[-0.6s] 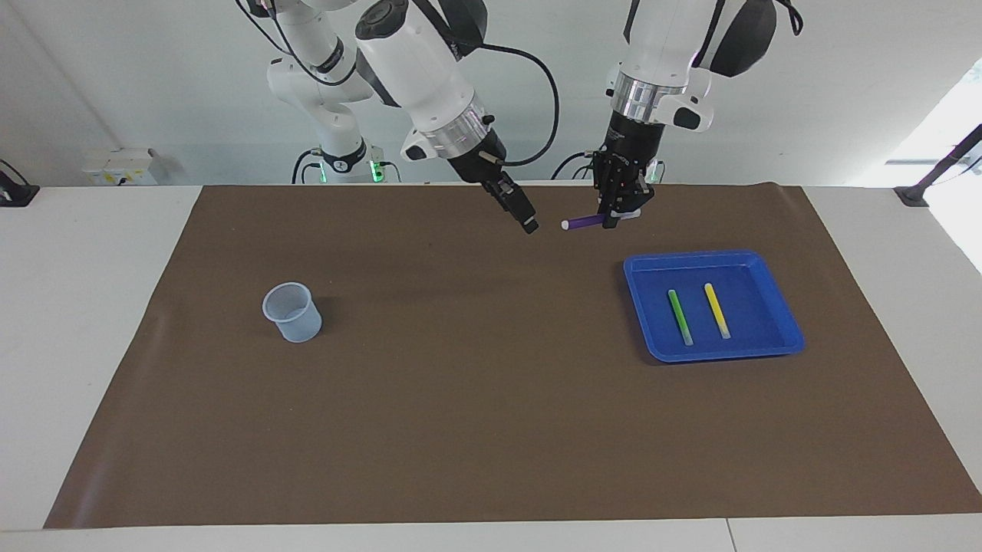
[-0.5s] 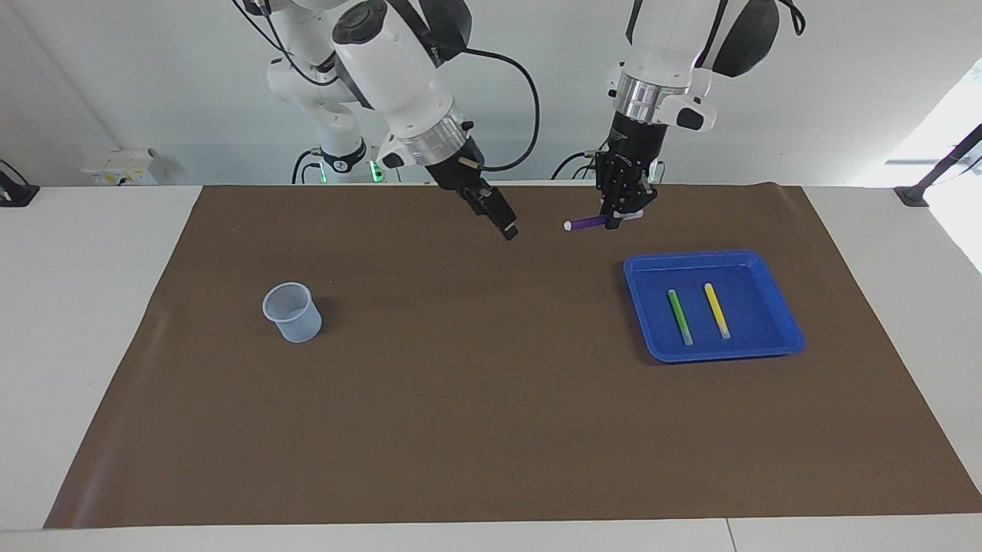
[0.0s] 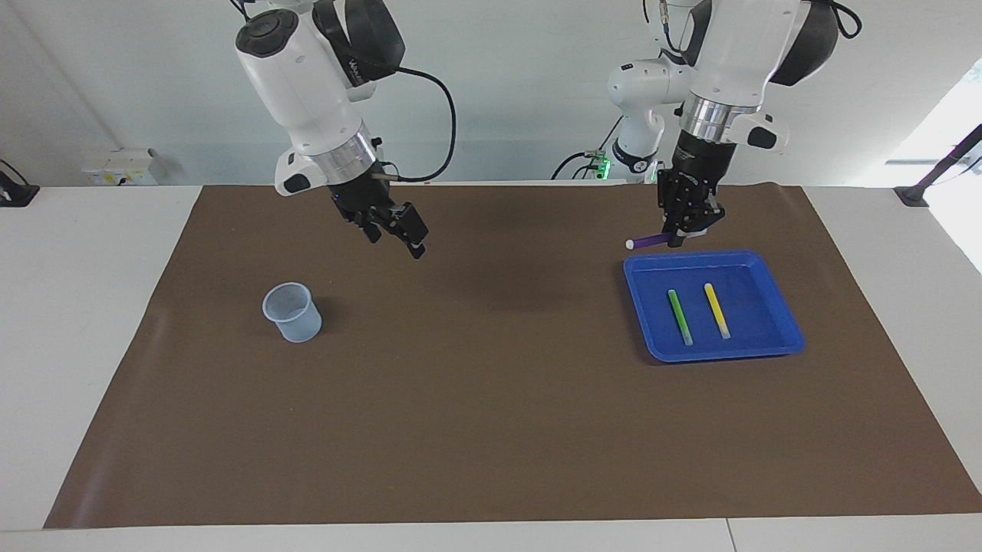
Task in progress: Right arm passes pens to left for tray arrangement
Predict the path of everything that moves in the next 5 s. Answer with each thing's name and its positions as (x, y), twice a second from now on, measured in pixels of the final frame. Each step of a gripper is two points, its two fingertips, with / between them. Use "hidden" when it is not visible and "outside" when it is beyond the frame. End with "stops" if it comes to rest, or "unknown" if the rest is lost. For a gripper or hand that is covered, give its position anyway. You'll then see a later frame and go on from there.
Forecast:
purple pen: (666, 238) (699, 257) (731, 276) (750, 292) (748, 301) stops
robot's left gripper: (675, 245)/(669, 239) (734, 264)/(733, 257) (742, 277)/(747, 273) (749, 301)/(756, 299) (748, 309)/(755, 308) (739, 309)/(757, 306) (733, 309)/(769, 303) (733, 309)/(769, 303) (758, 291)/(798, 284) (750, 255)/(796, 249) (746, 200)/(795, 195)
robot's right gripper: (377, 240)/(417, 254) (259, 260)/(307, 267) (204, 247)/(256, 253) (200, 214)/(254, 218) (224, 213)/(279, 215) stops

